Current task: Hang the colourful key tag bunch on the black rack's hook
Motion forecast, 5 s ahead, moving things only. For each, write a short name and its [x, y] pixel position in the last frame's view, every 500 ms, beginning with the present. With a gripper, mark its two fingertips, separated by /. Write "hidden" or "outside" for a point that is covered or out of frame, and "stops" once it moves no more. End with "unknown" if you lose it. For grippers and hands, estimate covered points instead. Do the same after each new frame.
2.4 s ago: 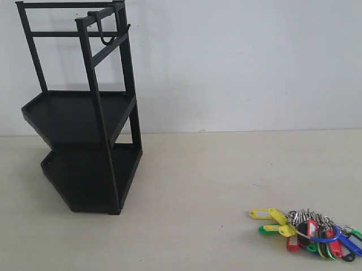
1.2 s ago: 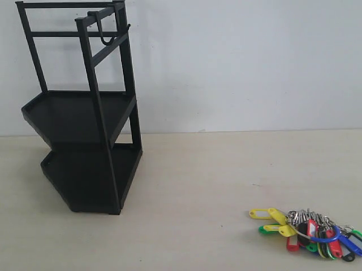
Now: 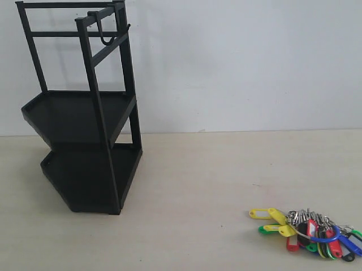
colourful key tag bunch: [308, 233] [308, 233] [308, 233] [308, 233] [308, 233] [308, 233] [308, 233] [307, 233] [304, 231] [300, 229] [300, 229]
robot's right gripper: outside outside outside [347, 232]/[349, 234] [324, 235]/[351, 266] [333, 238]/[350, 257] [333, 230]/[348, 251] [329, 233]/[344, 253] [330, 237]/[346, 256] [320, 235]/[335, 254] [323, 240]/[332, 252]

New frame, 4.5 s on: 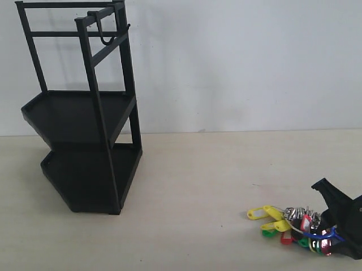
colourful key tag bunch: [300, 229] [300, 229] [293, 230] [297, 188] [259, 135] [213, 98] [215, 100] [198, 108] [182, 102] [181, 99] [178, 95]
robot's right gripper: [320, 235]/[335, 254] [323, 240]/[332, 252] [323, 234]/[326, 237] [331, 169]/[334, 170] [292, 81]/[294, 82] [245, 72]/[248, 71] [236, 58]/[239, 58] [208, 70]/[211, 70] [198, 58]/[200, 58] [195, 50]/[198, 49] [186, 50]/[189, 49]

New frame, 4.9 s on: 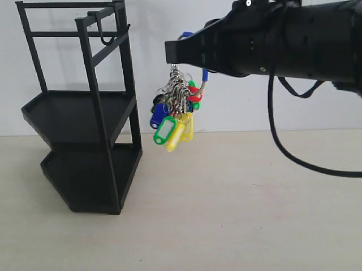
colourful key tag bunch: [178, 97] [178, 88] [160, 81] [136, 77] [126, 78] [121, 81] [119, 81] [118, 95] stops
robot's right gripper: [188, 47]/[190, 47] [184, 52]/[187, 52] [151, 29]/[154, 28] [125, 31]/[128, 30] [108, 36]/[111, 34] [104, 36]/[107, 35] [103, 36]/[106, 35] [87, 39]/[119, 27] outside [184, 38]/[185, 37] [38, 231]/[38, 230]

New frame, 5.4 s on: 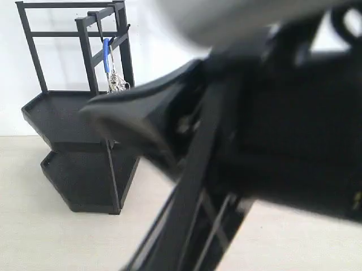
robot's right gripper: [65, 128]/[65, 127] [250, 52]/[251, 52] [257, 50]/[257, 49] outside outside outside outside outside stops

